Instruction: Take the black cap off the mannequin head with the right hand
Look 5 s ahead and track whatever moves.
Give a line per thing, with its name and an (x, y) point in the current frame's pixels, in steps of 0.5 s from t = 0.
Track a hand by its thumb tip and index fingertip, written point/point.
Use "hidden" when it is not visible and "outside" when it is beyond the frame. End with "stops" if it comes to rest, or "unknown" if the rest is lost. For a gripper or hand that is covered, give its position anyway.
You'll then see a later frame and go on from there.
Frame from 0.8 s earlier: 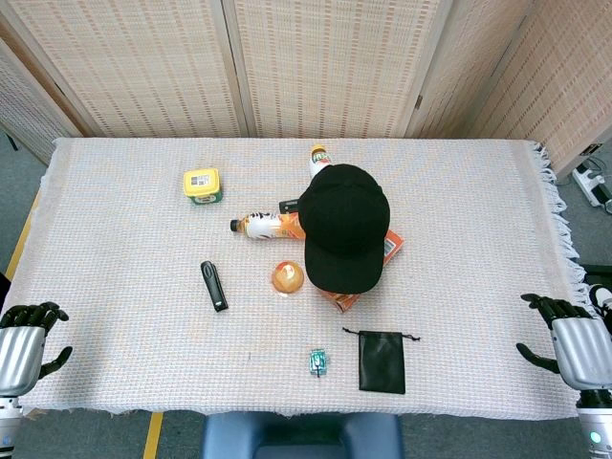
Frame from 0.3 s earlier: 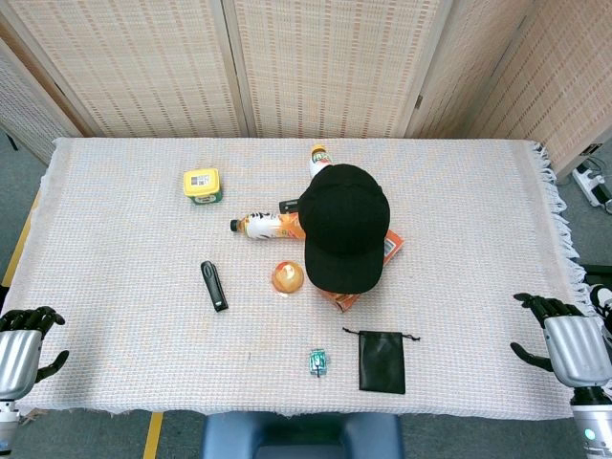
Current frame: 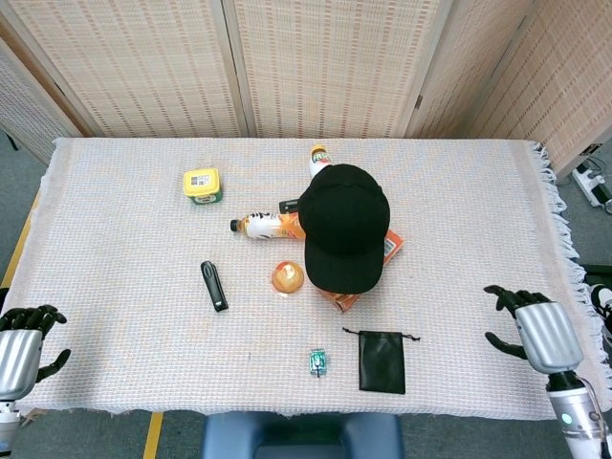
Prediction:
black cap: (344, 228) (344, 228) (344, 228) (344, 228) (347, 227) (345, 213) (351, 189) (377, 173) (413, 181) (421, 213) (423, 238)
left hand: (69, 351)/(65, 321) (64, 351)/(61, 321) (64, 349)/(60, 320) (66, 347)/(62, 319) (68, 346)/(64, 318) (71, 347)/(68, 318) (74, 349)/(72, 319) (75, 351)/(74, 321) (77, 352)/(77, 321) (83, 354)/(84, 323) (84, 356)/(85, 323)
right hand: (486, 334)/(485, 289) (419, 306)/(415, 280) (379, 295)/(374, 268) (363, 290)/(358, 266) (365, 286)/(358, 263) (371, 265)/(367, 242) (382, 229)/(383, 209) (405, 208)/(407, 179) (437, 208)/(437, 178) (444, 243)/(447, 217) (445, 274)/(448, 251)

